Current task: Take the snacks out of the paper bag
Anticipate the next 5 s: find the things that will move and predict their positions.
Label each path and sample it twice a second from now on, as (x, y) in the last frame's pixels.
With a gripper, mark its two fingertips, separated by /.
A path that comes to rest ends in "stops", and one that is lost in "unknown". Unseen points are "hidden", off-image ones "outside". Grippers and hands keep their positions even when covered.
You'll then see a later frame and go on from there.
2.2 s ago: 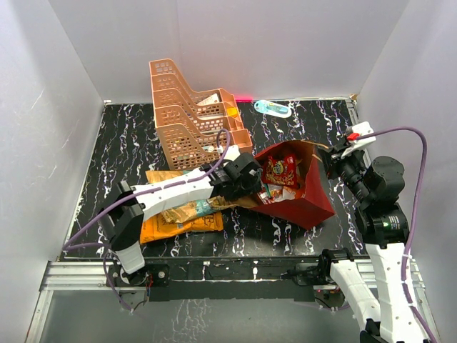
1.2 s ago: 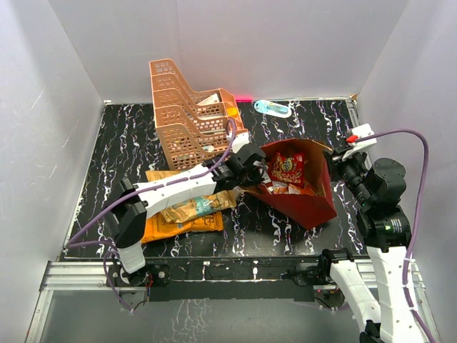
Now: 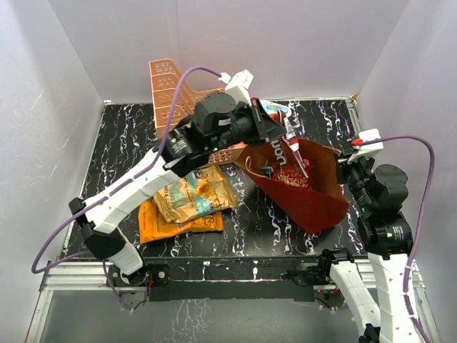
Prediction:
red Doritos chip bag: (287, 149) (219, 132) (221, 161) (216, 182) (200, 189) (183, 197) (188, 194) (196, 190) (196, 189) (186, 194) (183, 195)
robot's left gripper: (285, 128)/(285, 128) (208, 112)/(208, 112) (209, 150)/(209, 150) (202, 163)/(202, 163) (186, 173)/(186, 173) (168, 180)/(168, 180) (175, 174)/(175, 174) (197, 158)/(197, 158) (169, 190)/(169, 190) (152, 195)/(153, 194) (145, 186)/(159, 177)

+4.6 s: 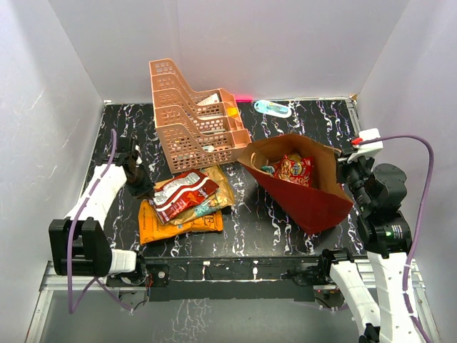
red paper bag: (300, 182) (300, 182) (299, 181) (287, 185) (283, 186) (287, 186) (288, 187) (288, 192) (286, 202) (286, 207) (287, 207)
small red snack packet: (293, 172) (293, 172) (290, 172) (281, 178) (276, 182) (278, 182) (279, 182) (281, 182) (279, 193) (279, 199) (278, 199)
teal Fox's candy bag: (273, 176) (273, 176) (273, 179) (271, 187) (269, 190) (271, 191) (271, 191) hidden hidden hidden hidden
orange snack packet: hidden hidden (296, 194) (296, 202) (294, 206) (296, 205) (295, 206) (292, 211) (296, 218) (298, 221) (299, 221)
robot's left gripper: (151, 197)/(153, 196) (149, 175)/(164, 165) (167, 169)/(181, 161) (171, 170)/(185, 162) (213, 191)/(227, 189) (248, 202)/(263, 209) (264, 202)/(269, 205) (282, 231)/(287, 234) (271, 227)/(284, 234) (266, 198)/(284, 208) (265, 192)/(282, 209)
robot's right gripper: (336, 151)/(337, 151) (341, 147)/(341, 147) (359, 127)/(359, 127) (311, 138)/(312, 138) (288, 166)/(289, 166) (295, 168)/(295, 168) (298, 171)/(299, 170) (296, 146)/(296, 145) (288, 179)/(288, 179) (288, 175)/(289, 175) (292, 170)/(292, 170)

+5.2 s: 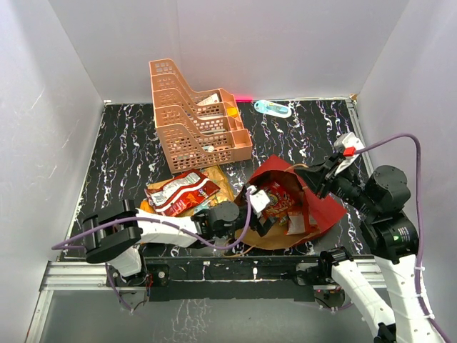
small red snack packet: (278, 199) (278, 199) (278, 197) (277, 198) (270, 195) (260, 194) (201, 188) (173, 182) (170, 193) (167, 199) (165, 200)
robot's left gripper: (265, 196)/(279, 216) (268, 189)/(281, 213) (269, 188)/(280, 206) (273, 197)/(275, 199) (269, 193)/(270, 193) (256, 192)/(256, 192) (200, 183)/(200, 183) (170, 177)/(170, 177) (170, 191)/(170, 191) (165, 202)/(170, 198) (157, 190)/(175, 178)
robot's right gripper: (295, 166)/(295, 166) (294, 164)/(294, 164) (296, 163)/(296, 163) (296, 163)/(297, 163) (299, 162)/(299, 161) (309, 158)/(309, 158) (313, 157)/(313, 156) stops

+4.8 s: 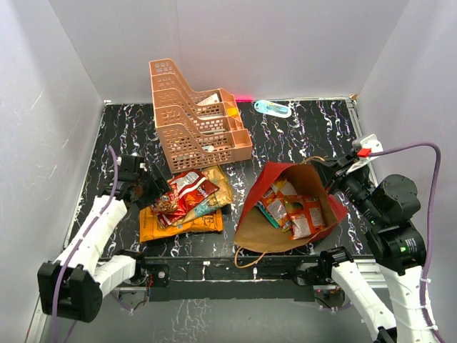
red paper bag: (288, 208) (289, 211) (289, 215) (288, 216) (289, 211) (294, 195) (295, 190) stops
teal Fox's candy bag: (268, 213) (268, 214) (267, 215) (265, 214) (264, 209) (272, 193) (274, 186) stops
orange snack packet: (306, 217) (303, 221) (301, 224) (301, 225) (303, 220) (310, 207) (310, 203) stops
robot's left gripper: (156, 200)/(171, 190) (200, 179)/(215, 179) (249, 224)/(257, 244) (266, 229)/(270, 236) (280, 219)/(282, 220) (294, 198)/(296, 200) (277, 201)/(285, 211) (266, 198)/(278, 212) (281, 192)/(294, 199) (272, 196)/(281, 196) (275, 191)/(282, 190)
robot's right gripper: (313, 157)/(313, 157) (301, 166)/(302, 165) (284, 183)/(284, 183) (293, 171)/(293, 171) (297, 161)/(298, 160) (309, 153)/(309, 153) (309, 152)/(310, 152) (305, 157)/(305, 157) stops

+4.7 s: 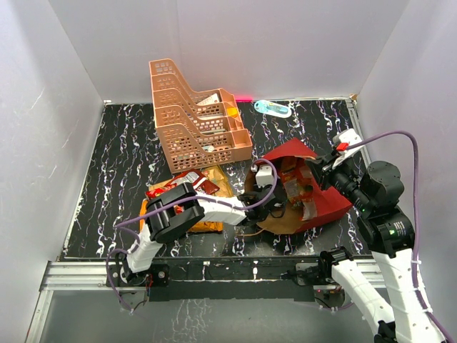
red paper bag: (297, 189) (298, 188) (300, 190) (303, 195) (303, 197) (304, 197) (304, 199) (304, 199) (304, 200) stops
teal Fox's candy bag: (276, 188) (277, 187) (281, 186) (290, 185) (269, 189) (230, 186) (203, 179) (198, 178) (197, 186) (196, 189) (195, 190)
orange snack packet: (308, 203) (309, 203) (314, 204) (321, 208) (316, 207) (316, 206) (318, 209) (318, 209) (319, 209) (323, 211) (323, 211)
robot's left gripper: (272, 194)/(281, 193) (279, 189)/(283, 189) (283, 187)/(283, 187) (296, 183)/(296, 183) (285, 185)/(285, 185) (230, 185)/(230, 185) (203, 163)/(203, 163) (193, 172)/(193, 172) (190, 190)/(190, 190) (191, 205)/(191, 205) (186, 212)/(193, 206)
robot's right gripper: (305, 158)/(306, 157) (306, 158)/(306, 157) (310, 157)/(311, 157) (328, 147)/(329, 147) (331, 145)/(332, 145) (333, 147)/(334, 147) stops

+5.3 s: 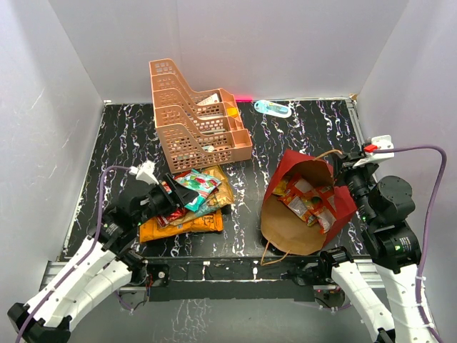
orange snack packet: (323, 212) (323, 212) (322, 212) (321, 211) (319, 209) (317, 208) (317, 207) (315, 205) (314, 202) (307, 210) (288, 213)
robot's left gripper: (187, 198)/(197, 192) (222, 202)/(234, 205) (278, 228)/(293, 240) (299, 219)/(307, 222) (298, 204)/(305, 204) (303, 209)/(308, 210) (311, 211)/(319, 213) (300, 201)/(316, 202) (310, 198)/(316, 199) (308, 200)/(308, 200) (297, 196)/(297, 196)
robot's right gripper: (333, 150)/(334, 150) (329, 153)/(330, 153) (328, 155)/(329, 155) (326, 155)/(327, 155) (324, 155)/(325, 155) (324, 155)/(325, 155) (325, 154)/(325, 154) (325, 153)/(325, 153) (324, 153)/(325, 153) (328, 154)/(328, 154) (332, 157)/(333, 157)

